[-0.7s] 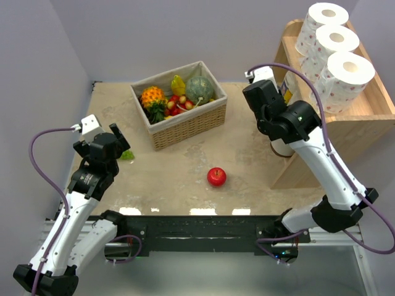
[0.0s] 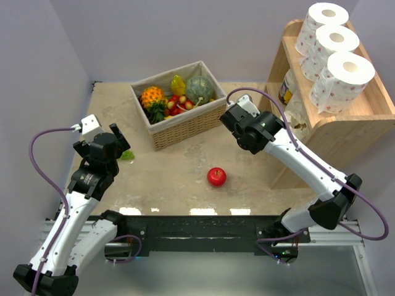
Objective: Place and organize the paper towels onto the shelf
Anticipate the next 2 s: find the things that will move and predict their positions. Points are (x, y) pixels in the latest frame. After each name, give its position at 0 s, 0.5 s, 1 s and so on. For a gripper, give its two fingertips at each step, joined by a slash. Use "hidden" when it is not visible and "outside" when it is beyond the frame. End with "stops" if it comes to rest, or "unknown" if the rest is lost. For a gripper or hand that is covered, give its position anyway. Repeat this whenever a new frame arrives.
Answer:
robot's left gripper: (95, 148)/(118, 137) (96, 148)/(118, 137) (96, 148)/(119, 137) (103, 146)/(126, 137) (138, 128)/(158, 134)
robot's right gripper: (271, 133)/(273, 131) (282, 133)/(285, 132) (290, 135)/(293, 133) (267, 127)/(275, 123) (231, 123)/(254, 115)

